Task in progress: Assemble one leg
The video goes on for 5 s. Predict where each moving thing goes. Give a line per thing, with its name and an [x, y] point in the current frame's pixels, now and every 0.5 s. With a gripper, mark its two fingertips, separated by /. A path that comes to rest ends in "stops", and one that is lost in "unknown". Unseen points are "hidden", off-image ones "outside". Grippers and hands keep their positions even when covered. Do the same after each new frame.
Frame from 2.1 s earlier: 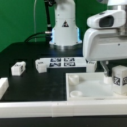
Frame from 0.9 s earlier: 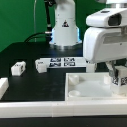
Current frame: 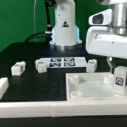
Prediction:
white table leg with tags: [121, 81] [120, 82] [120, 82] [120, 82] [120, 81] [118, 81] [122, 81] [121, 82] stops
gripper: [117, 74]/outside [117, 74]/[126, 77] [110, 75]/outside [109, 77]/outside [111, 77]/outside [115, 77]/[125, 75] [117, 75]/outside [117, 75]/[126, 78] [113, 74]/outside [109, 75]/outside [109, 76]/outside

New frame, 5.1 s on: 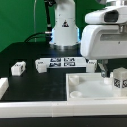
white table leg with tags: [121, 83] [119, 83] [119, 84] [121, 83] [121, 83] [121, 83] [121, 83] [121, 83] [122, 83] [123, 83] [114, 82]
white square tabletop: [97, 89] [97, 89] [95, 89] [96, 89] [97, 89] [97, 89] [97, 89] [97, 89] [97, 89] [97, 89] [91, 86]
gripper: [109, 76]/outside [113, 76]/[126, 75] [114, 76]/[124, 75] [115, 75]/outside [118, 74]/[126, 76] [112, 73]/outside [111, 74]/outside [113, 76]/outside [114, 76]/outside [118, 75]/outside [114, 73]/[126, 75]

